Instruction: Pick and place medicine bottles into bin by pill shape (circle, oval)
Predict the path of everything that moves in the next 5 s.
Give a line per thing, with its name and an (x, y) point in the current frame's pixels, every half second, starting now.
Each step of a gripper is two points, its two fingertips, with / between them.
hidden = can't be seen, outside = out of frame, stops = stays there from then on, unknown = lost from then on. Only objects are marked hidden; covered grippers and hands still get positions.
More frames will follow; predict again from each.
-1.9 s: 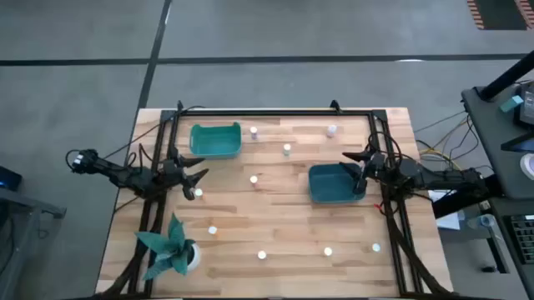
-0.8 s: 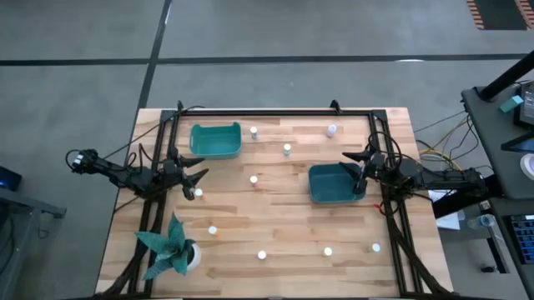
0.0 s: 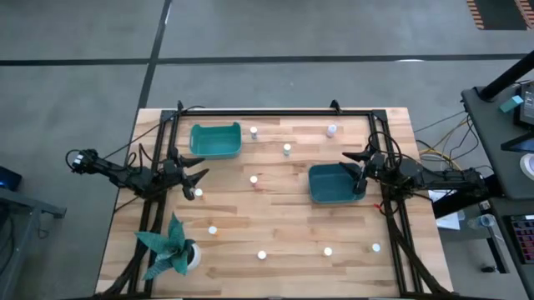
robot's left gripper: (205, 161)/(209, 171) (205, 161)/(209, 170) (203, 158)/(203, 164) (188, 141)/(190, 145) (190, 138)/(192, 143) (204, 139)/(209, 145) (228, 156)/(232, 165) (226, 165)/(232, 172) (203, 181)/(212, 186) (195, 189)/(203, 194) (196, 188)/(205, 193)
robot's right gripper: (338, 164)/(341, 156) (339, 164)/(341, 156) (340, 160)/(342, 154) (340, 158)/(342, 153) (351, 147)/(353, 140) (361, 139)/(364, 131) (357, 140)/(361, 132) stops

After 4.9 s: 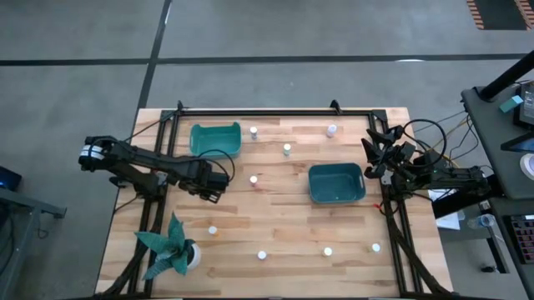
robot's left gripper: (194, 188)/(203, 192) (197, 190)/(205, 194) (199, 191)/(203, 193) (216, 180)/(220, 183) (224, 141)/(226, 143) (231, 158)/(231, 158) (242, 169)/(241, 178) (246, 172)/(243, 183) (244, 171)/(242, 181) (242, 171)/(237, 181) (240, 175)/(238, 180)

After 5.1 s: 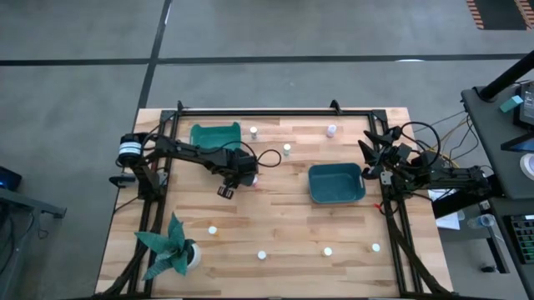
robot's left gripper: (240, 175)/(239, 179) (242, 165)/(241, 170) (226, 136)/(226, 140) (224, 134)/(223, 137) (226, 133)/(226, 136) (226, 129)/(226, 137) (240, 128)/(241, 137) (248, 149)/(249, 159) (243, 141)/(245, 151) (231, 132)/(234, 143) (228, 134)/(232, 144)
robot's right gripper: (353, 142)/(358, 133) (353, 142)/(358, 134) (353, 142)/(358, 134) (352, 143)/(357, 134) (352, 143)/(357, 134) (352, 143)/(357, 134) (352, 143)/(357, 134) (348, 144)/(352, 137) (335, 141)/(338, 134) (310, 141)/(314, 134) (298, 139)/(304, 133)

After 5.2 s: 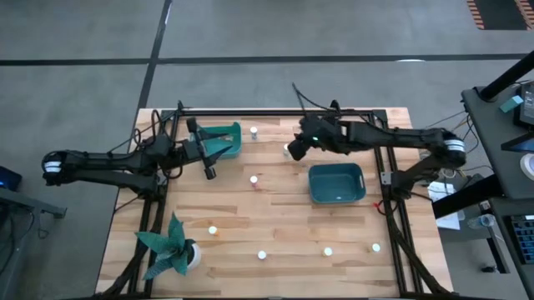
robot's right gripper: (293, 134)/(300, 128) (292, 137)/(298, 131) (289, 137)/(297, 131) (281, 139)/(290, 134) (279, 146)/(286, 141) (280, 148)/(286, 144) (281, 148)/(285, 145) (282, 151)/(286, 148) (302, 169)/(307, 165) (320, 175)/(325, 171) (337, 179)/(342, 176)

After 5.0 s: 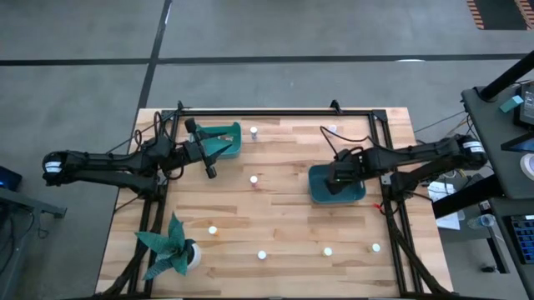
robot's right gripper: (337, 179)/(342, 176) (342, 177)/(347, 175) (342, 179)/(347, 176) (341, 178)/(347, 175) (340, 179)/(347, 175) (340, 178)/(350, 173) (330, 162)/(340, 157) (325, 140)/(335, 136) (327, 123)/(337, 120) stops

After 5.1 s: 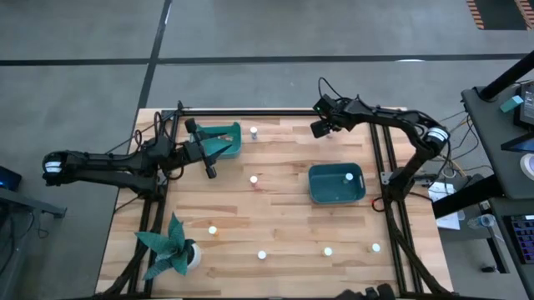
purple medicine bottle with white cap: (331, 131) (331, 131) (331, 131) (324, 132) (304, 135) (288, 138) (284, 142) stops
robot's left gripper: (227, 133)/(231, 143) (227, 133)/(231, 143) (227, 133)/(231, 143) (227, 133)/(231, 143) (227, 133)/(231, 143) (239, 139)/(242, 148) (258, 144)/(261, 154) (277, 144)/(280, 155) (278, 139)/(283, 154) (279, 141)/(282, 151) (277, 146)/(279, 153)
robot's right gripper: (324, 123)/(334, 119) (324, 126)/(334, 123) (326, 126)/(332, 124) (322, 121)/(328, 119) (297, 131)/(301, 128) (288, 137)/(289, 133) (286, 141)/(287, 137) (285, 142)/(286, 138) (285, 141)/(286, 138) (285, 142)/(286, 139) (288, 144)/(288, 136)

